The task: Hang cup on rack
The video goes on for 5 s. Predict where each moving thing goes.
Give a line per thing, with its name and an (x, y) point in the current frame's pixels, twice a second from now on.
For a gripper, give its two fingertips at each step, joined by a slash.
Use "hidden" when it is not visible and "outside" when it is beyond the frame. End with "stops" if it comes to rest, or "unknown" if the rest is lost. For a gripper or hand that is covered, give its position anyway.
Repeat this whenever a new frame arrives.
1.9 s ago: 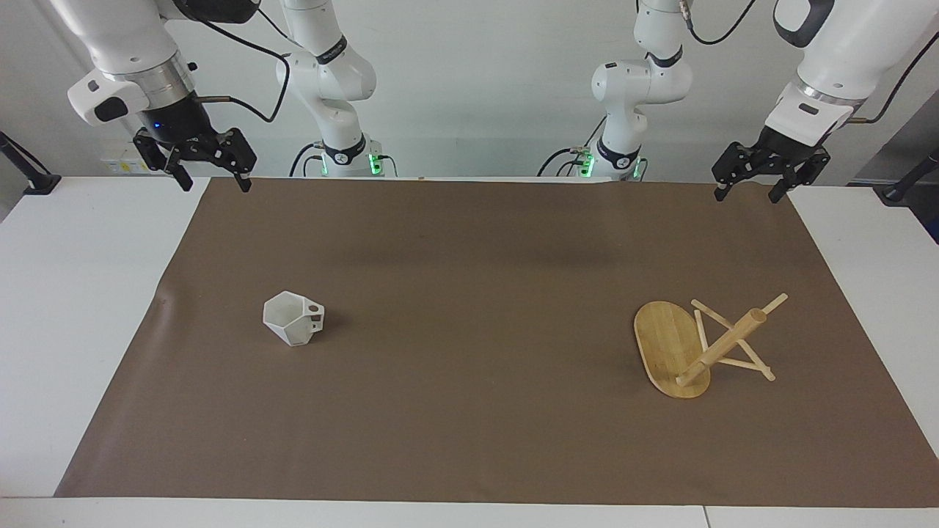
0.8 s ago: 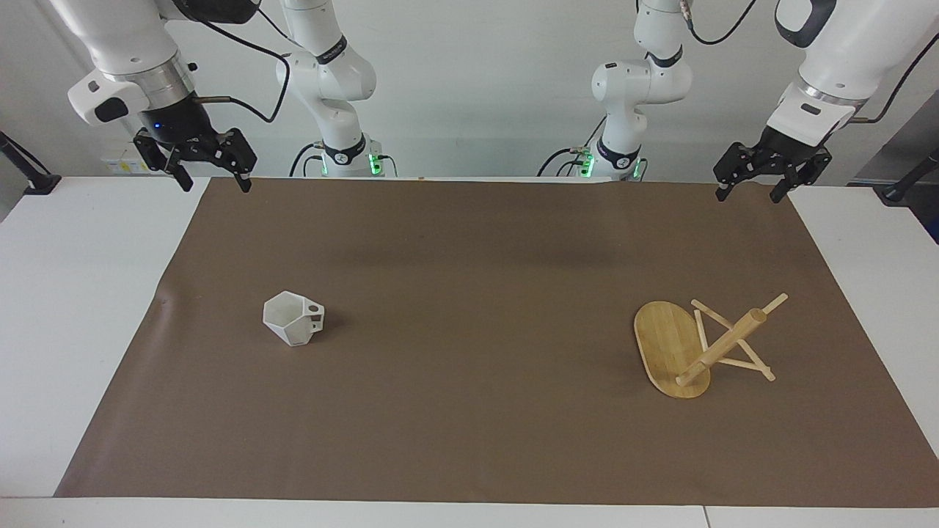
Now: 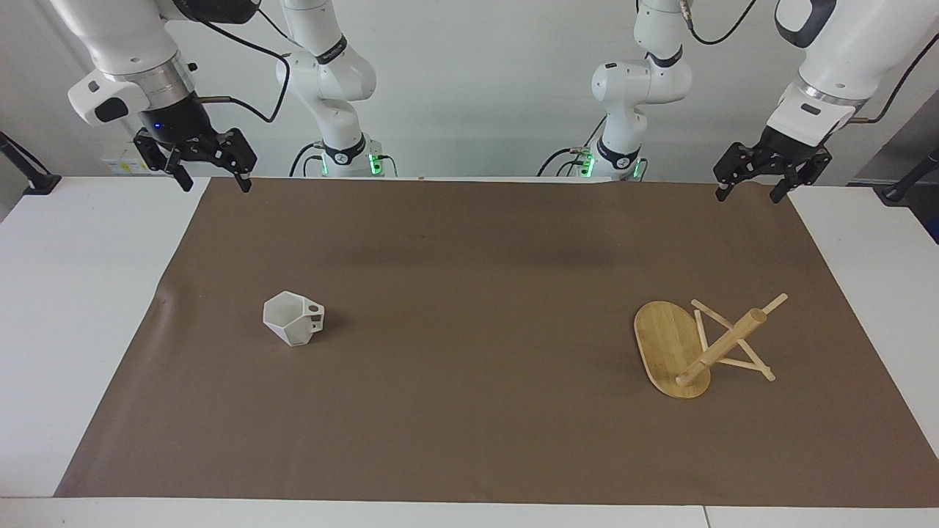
robot's right gripper: (191, 187)/(245, 188) (193, 192)/(247, 193) (208, 215)/(259, 216) (216, 234)/(266, 235) (226, 259)/(273, 260) (235, 293)/(281, 293) (242, 311)/(286, 309) (247, 316)/(291, 313) (248, 315)/(292, 313) (255, 317)/(288, 315) (266, 318)/(279, 318)

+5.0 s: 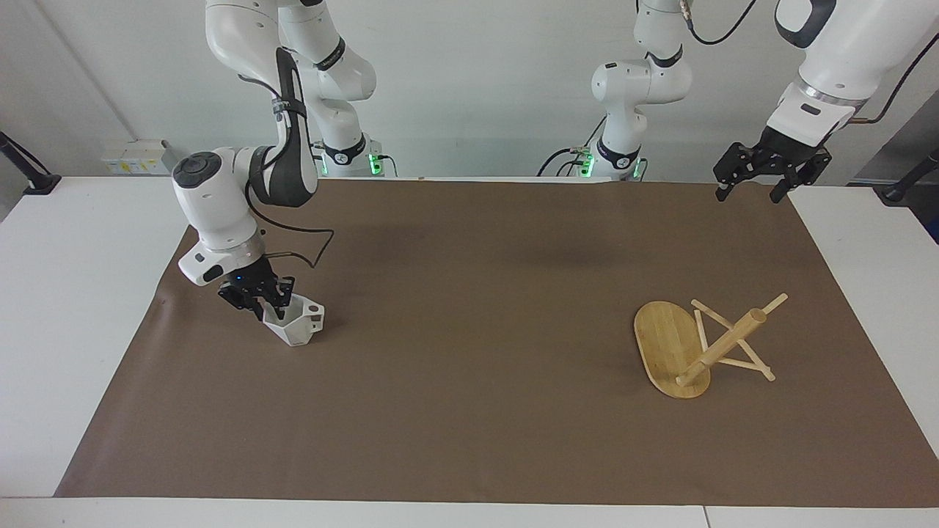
white hexagonal cup: (293, 318) (296, 318) (298, 318) (294, 319) (288, 313) (279, 296) (267, 261) (264, 240) (270, 219) (310, 207) (358, 194)
robot's left gripper: (722, 196)/(773, 197) (722, 196)/(773, 197) (722, 196)/(773, 197) (722, 196)/(773, 197) (725, 196)/(775, 196) (720, 196)/(771, 197) (710, 192)/(759, 193) (688, 176)/(729, 170) (666, 175)/(694, 158) (647, 178)/(660, 151) (632, 188)/(634, 154)
robot's right gripper: (264, 318)/(280, 317) (272, 318)/(273, 318) (272, 318)/(274, 318) (269, 320)/(271, 319) (263, 314)/(265, 314) (255, 301)/(256, 301) (238, 265)/(240, 265) (234, 233)/(236, 233) (242, 212)/(244, 212) (292, 204)/(293, 204) (342, 192)/(344, 191)

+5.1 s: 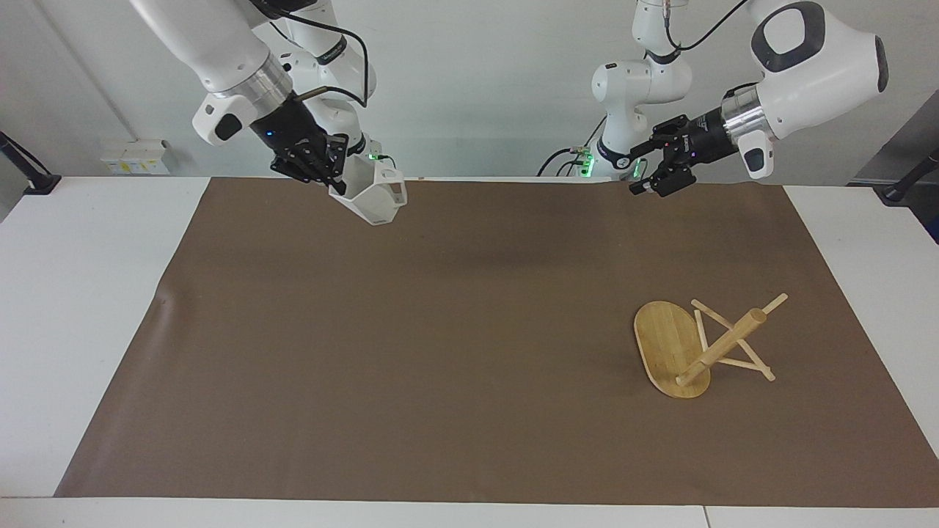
white hexagonal cup: (368, 191) (410, 183) (452, 172) (474, 169) (536, 169) (543, 169) (545, 169) stops
robot's left gripper: (632, 189)/(632, 154) (629, 197)/(623, 158) (620, 212)/(610, 170) (579, 226)/(568, 183) (564, 214)/(557, 171) (558, 201)/(555, 159) (558, 200)/(554, 158) (553, 201)/(550, 161) (549, 200)/(546, 171) (551, 199)/(547, 170) (558, 199)/(554, 170)
robot's right gripper: (358, 190)/(359, 189) (408, 178)/(410, 178) (443, 172)/(445, 172) (481, 173)/(483, 172) (508, 174)/(510, 174) (516, 174)/(518, 174) (516, 174)/(517, 174) (516, 174)/(518, 174) (517, 173)/(518, 173) (518, 172)/(520, 171) (500, 176)/(534, 163)

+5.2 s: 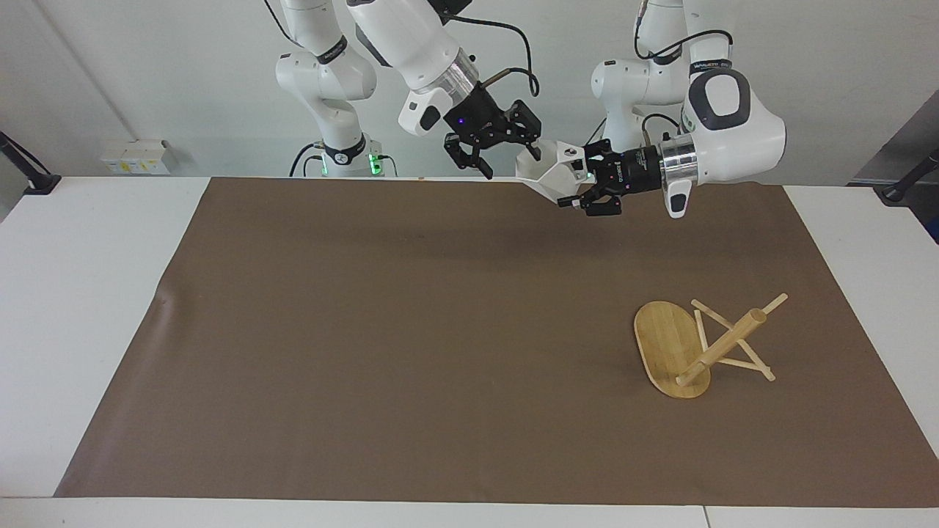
white hexagonal cup: (553, 172) (559, 179) (593, 220) (606, 248) (631, 275) (632, 289) (638, 295) (662, 312) (666, 314) (681, 321) (687, 323)
robot's left gripper: (558, 201)/(555, 172) (576, 213)/(572, 184) (607, 239)/(596, 211) (631, 265)/(612, 239) (653, 283)/(629, 261) (655, 295)/(627, 275) (675, 304)/(644, 286) (680, 312)/(648, 295) (687, 314)/(654, 299) (690, 317)/(657, 304) (693, 318)/(661, 305)
robot's right gripper: (493, 176)/(537, 158) (493, 176)/(537, 158) (486, 184)/(530, 161) (462, 201)/(507, 176) (420, 219)/(462, 192) (370, 223)/(410, 195) (312, 231)/(355, 202) (249, 236)/(295, 206) (222, 231)/(270, 204) (206, 226)/(258, 203) (206, 218)/(263, 206)

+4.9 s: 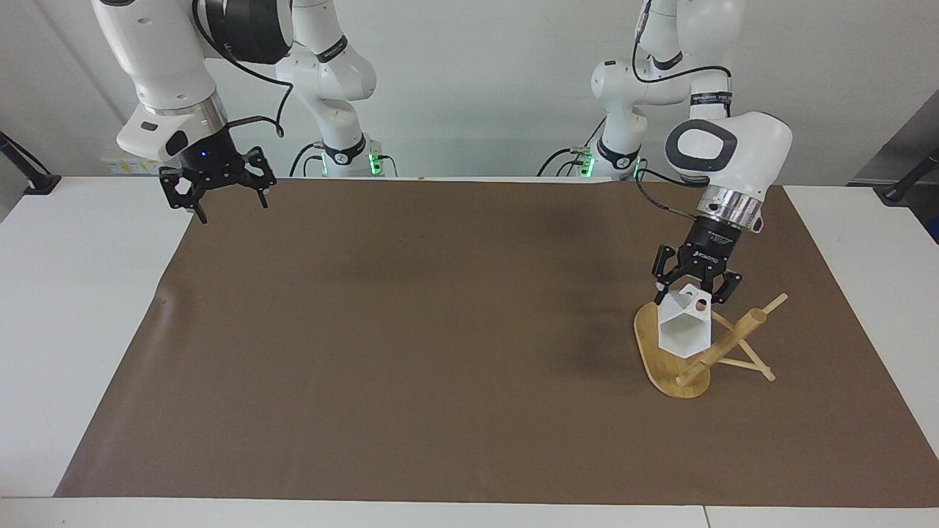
white hexagonal cup: (685, 323) (694, 326) (696, 330) (698, 339) stops
robot's left gripper: (692, 318)/(660, 305) (698, 320)/(666, 308) (698, 322)/(667, 311) (712, 321)/(666, 306) (740, 314)/(689, 299) (760, 301)/(707, 282) (744, 289)/(702, 262) (723, 274)/(716, 244) (724, 255)/(743, 235) (726, 235)/(768, 231) (724, 215)/(771, 216)
robot's right gripper: (206, 219)/(262, 205) (189, 214)/(246, 206) (189, 213)/(246, 206) (192, 208)/(246, 211) (190, 206)/(240, 213) stops

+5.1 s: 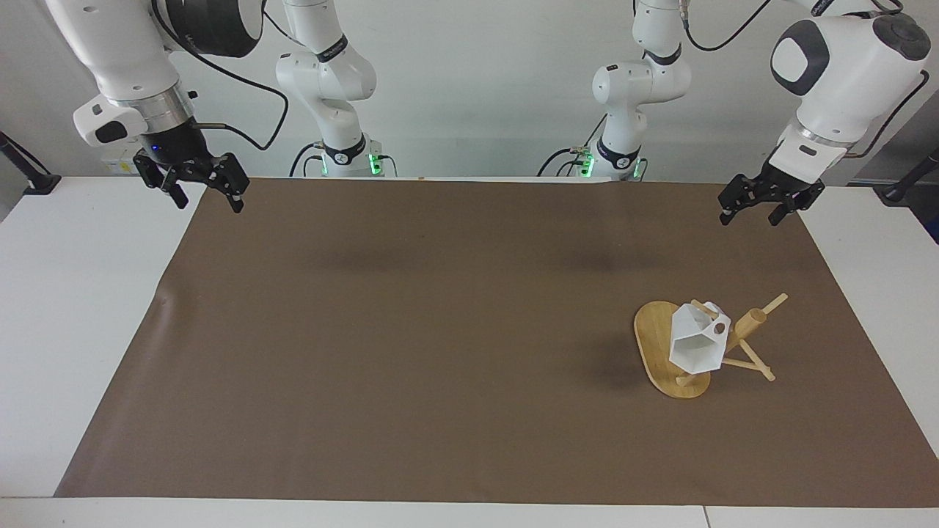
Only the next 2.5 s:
robot's left gripper: (723, 215)/(770, 216) (702, 206)/(750, 210) (708, 189)/(760, 194) stops

